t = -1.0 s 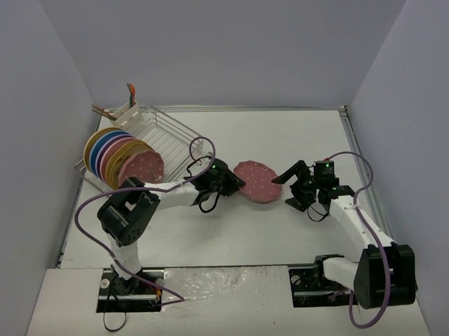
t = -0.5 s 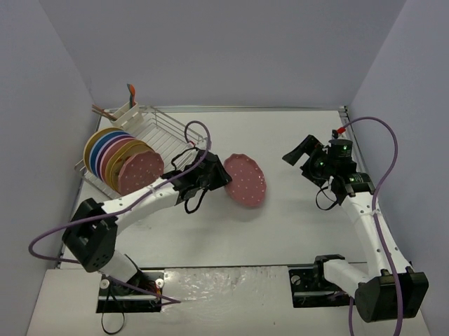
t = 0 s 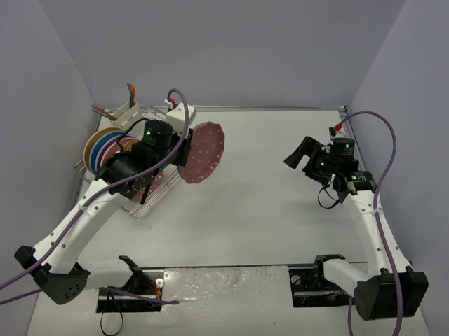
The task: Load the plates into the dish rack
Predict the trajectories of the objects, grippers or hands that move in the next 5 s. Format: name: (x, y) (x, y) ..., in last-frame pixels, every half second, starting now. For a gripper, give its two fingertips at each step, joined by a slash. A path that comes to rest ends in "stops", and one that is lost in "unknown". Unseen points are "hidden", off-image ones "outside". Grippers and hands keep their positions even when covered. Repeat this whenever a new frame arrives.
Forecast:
pink polka-dot plate: (201, 153) (156, 165) (147, 172) (146, 171) (145, 170) (144, 171) (147, 177) stops
robot's left gripper: (182, 144)/(187, 146) (137, 144)/(141, 148) (138, 153)/(142, 157) (137, 152)/(141, 156) (135, 151)/(139, 155) (133, 153)/(137, 156) (139, 162)/(142, 165) (137, 160)/(144, 166) (126, 149)/(145, 161) (71, 158)/(110, 159) (48, 198)/(89, 189)
robot's right gripper: (286, 160)/(307, 172) (284, 161)/(306, 170) (283, 162)/(305, 171) (281, 163)/(303, 171) (281, 164)/(303, 172) (281, 165)/(302, 173) (280, 165)/(302, 173) (281, 165)/(302, 173) (284, 161)/(306, 169) (312, 132)/(342, 138) (324, 141)/(361, 144)

